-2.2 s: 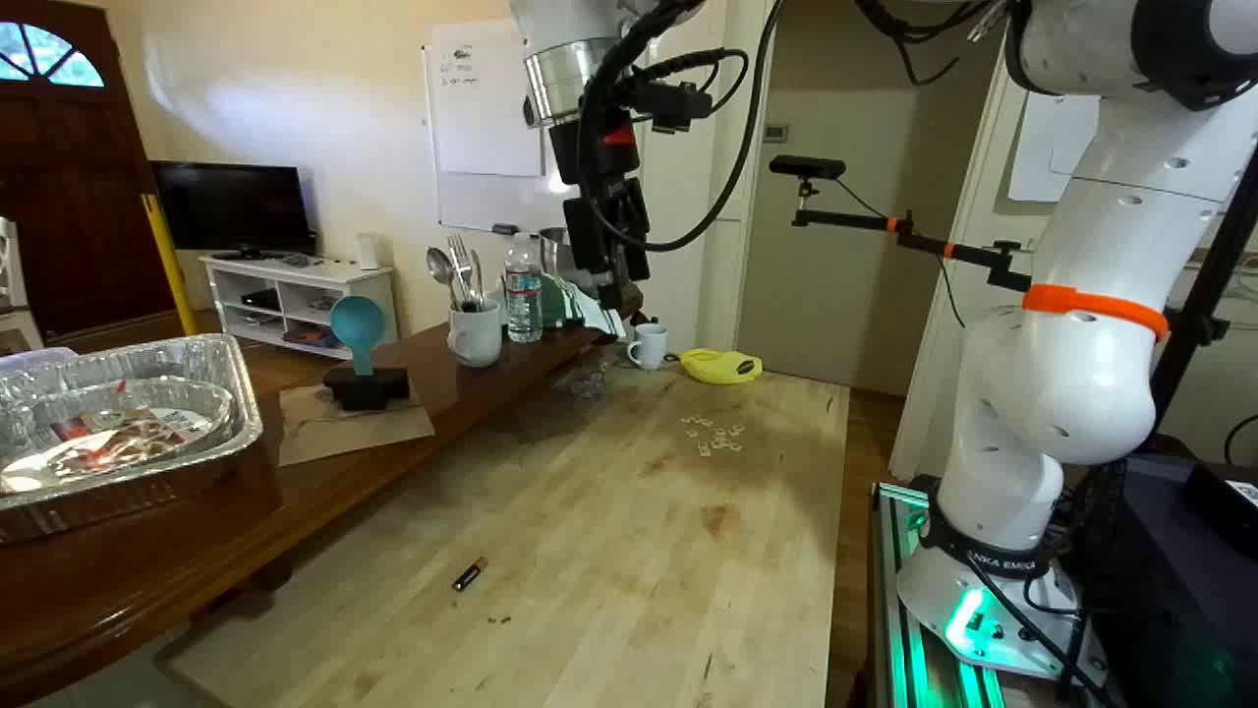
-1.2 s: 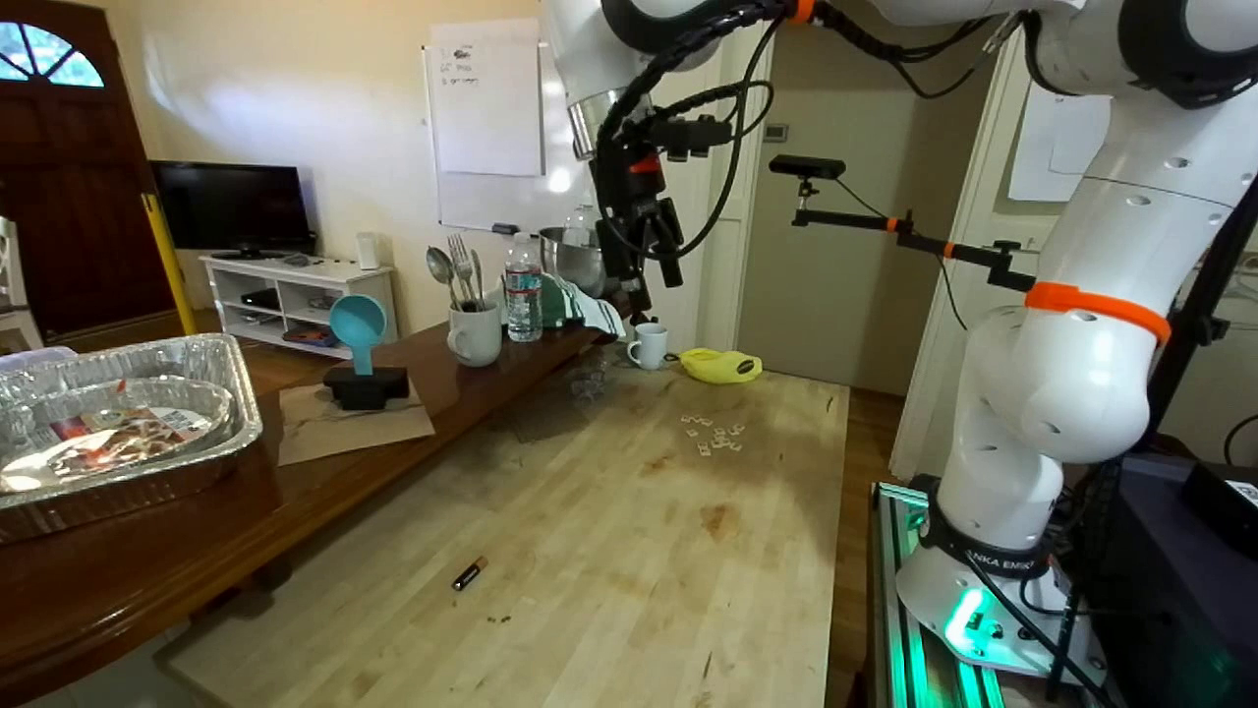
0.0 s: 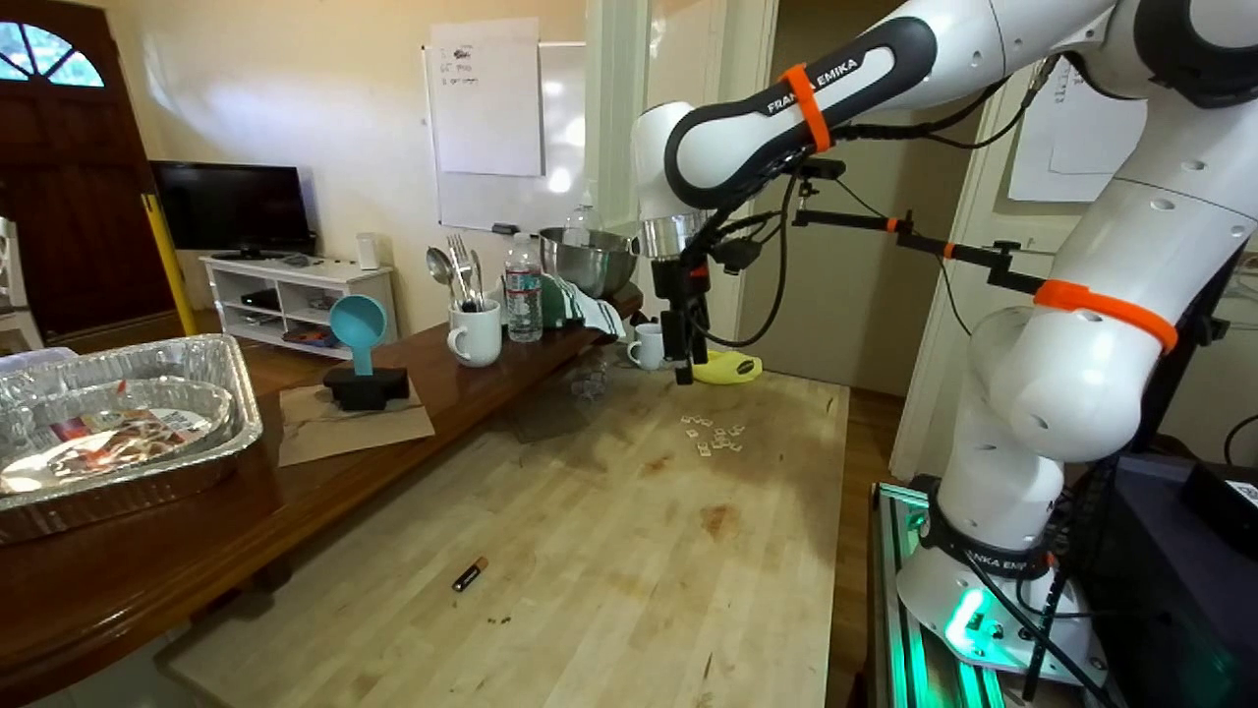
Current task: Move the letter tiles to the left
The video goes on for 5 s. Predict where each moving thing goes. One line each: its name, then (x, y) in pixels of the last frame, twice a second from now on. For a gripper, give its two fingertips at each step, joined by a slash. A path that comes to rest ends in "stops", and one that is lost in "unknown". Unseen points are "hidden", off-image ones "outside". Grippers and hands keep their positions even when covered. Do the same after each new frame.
gripper: (701, 363)/(688, 383) (696, 385)/(687, 407) (723, 412)/(720, 434) (724, 417)/(722, 439) (717, 421)/(719, 446) (712, 432)/(715, 452) (703, 446)/(704, 450) (700, 451)/(700, 451) (700, 450)/(700, 451) (699, 452)/(699, 452) (690, 457)/(690, 457)

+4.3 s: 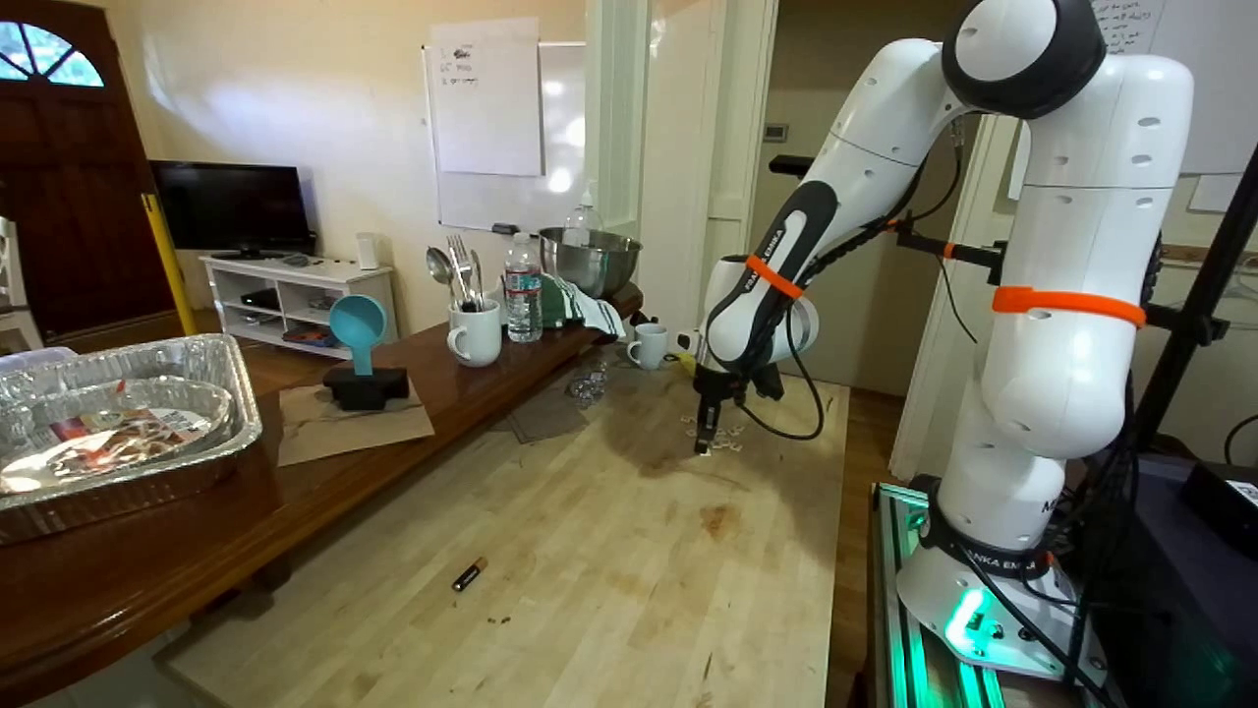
small white letter tile: (704, 452) (696, 458) (688, 463) (678, 473) (670, 482) stops
gripper: (700, 451)/(700, 451) (693, 455)/(693, 455) (685, 461)/(685, 461) (675, 470)/(675, 470) (667, 480)/(667, 480) (665, 481)/(665, 482) (664, 481)/(664, 481) (663, 462)/(662, 463) (679, 440)/(679, 441) (700, 428)/(700, 428) (711, 431)/(711, 431)

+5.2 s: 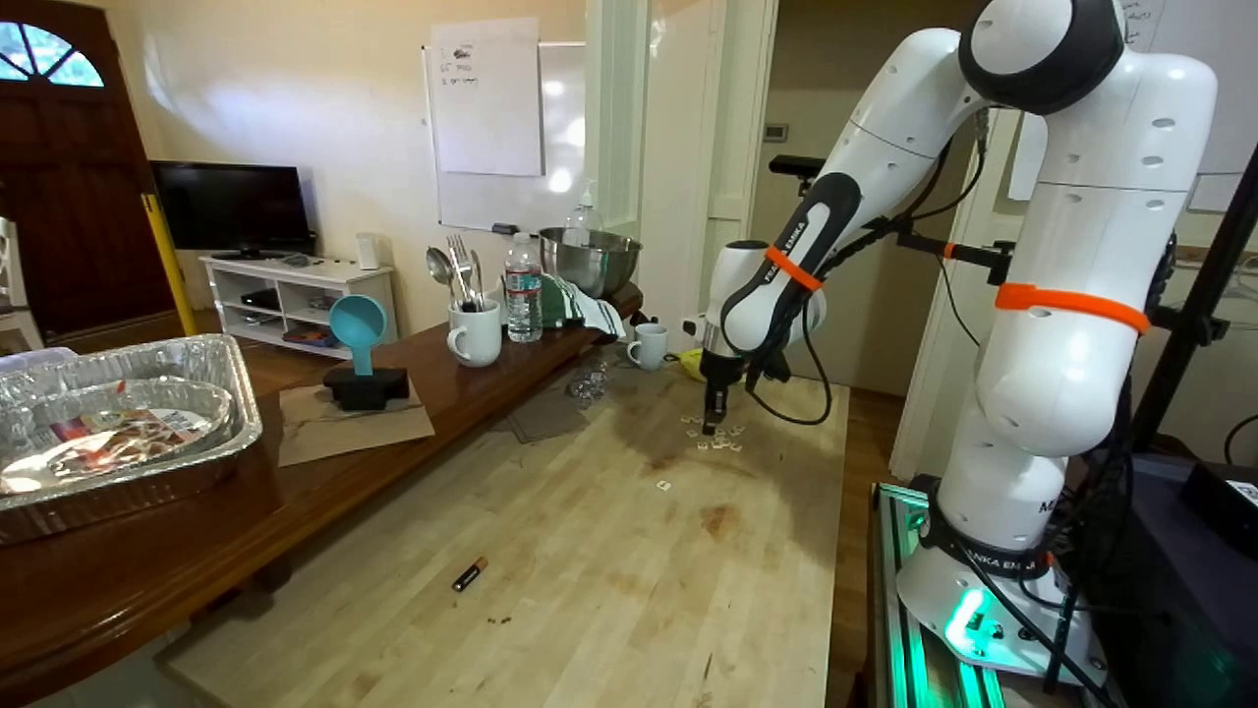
small white letter tile: (702, 444) (700, 447) (698, 449) (692, 455) (682, 462) (672, 469) (667, 475) stops
gripper: (708, 433)/(708, 433) (706, 444)/(706, 444) (701, 447)/(701, 448) (692, 453)/(692, 453) (683, 460)/(683, 460) (674, 466)/(674, 466) (666, 471)/(666, 471) stops

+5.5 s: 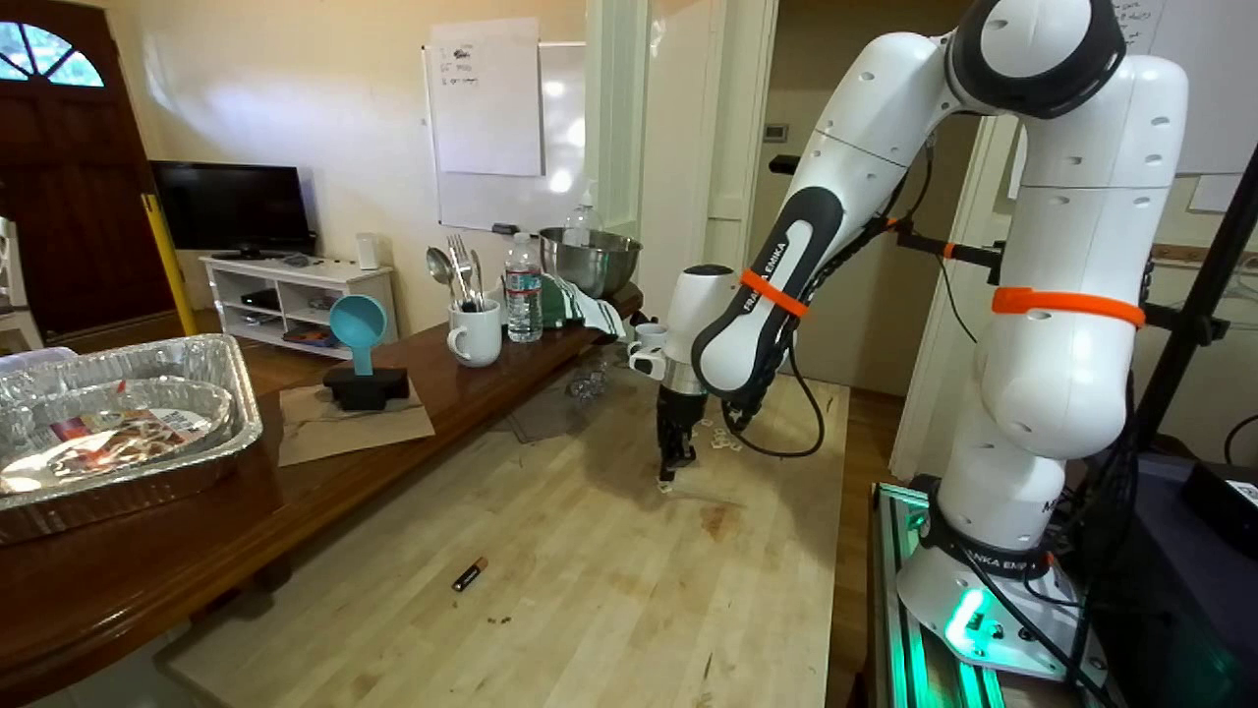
gripper: (667, 478)/(667, 479) (667, 479)/(667, 479) (667, 479)/(667, 479) (668, 479)/(668, 480) (671, 482)/(671, 482) (671, 482)/(671, 482) (670, 483)/(670, 483) (670, 484)/(670, 484) (672, 481)/(672, 481) (664, 460)/(664, 461) (678, 430)/(678, 430)

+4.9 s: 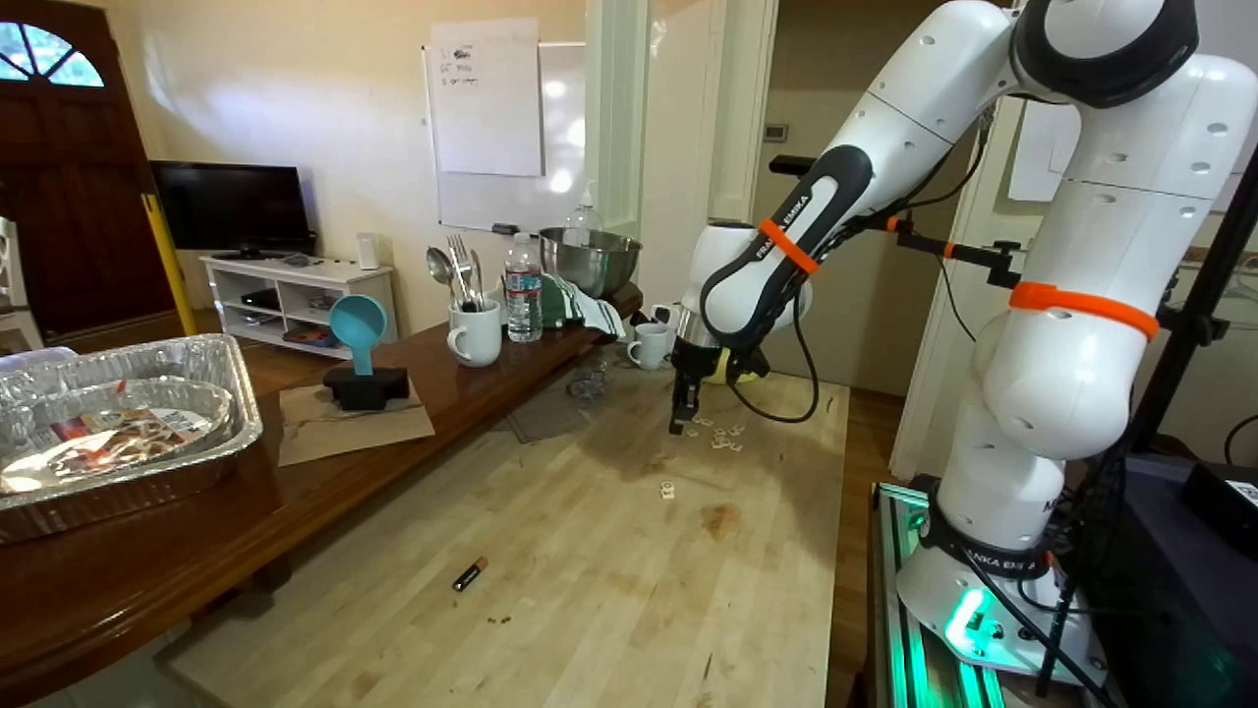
gripper: (674, 433)/(674, 433) (695, 421)/(695, 421) (701, 420)/(701, 421) (700, 422)/(700, 423) (700, 423)/(700, 423) (694, 425)/(694, 425) (691, 428)/(691, 428) (691, 430)/(691, 430) (691, 430)/(691, 430) (687, 433)/(688, 433) (683, 440)/(683, 440)

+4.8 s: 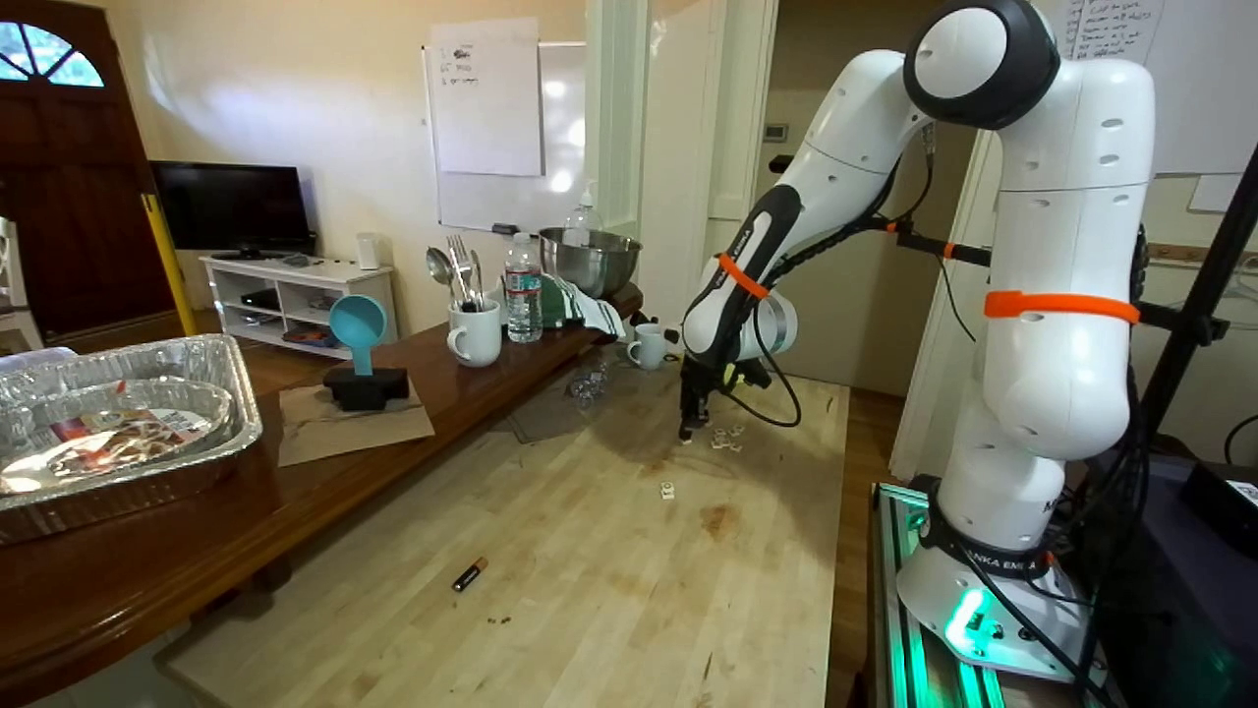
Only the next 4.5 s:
small white letter tile: (686, 441) (682, 449) (678, 458) (674, 466) (670, 471) (667, 476) stops
gripper: (684, 437)/(684, 437) (681, 444)/(681, 445) (678, 453)/(678, 453) (672, 463)/(672, 463) (665, 471)/(665, 472) stops

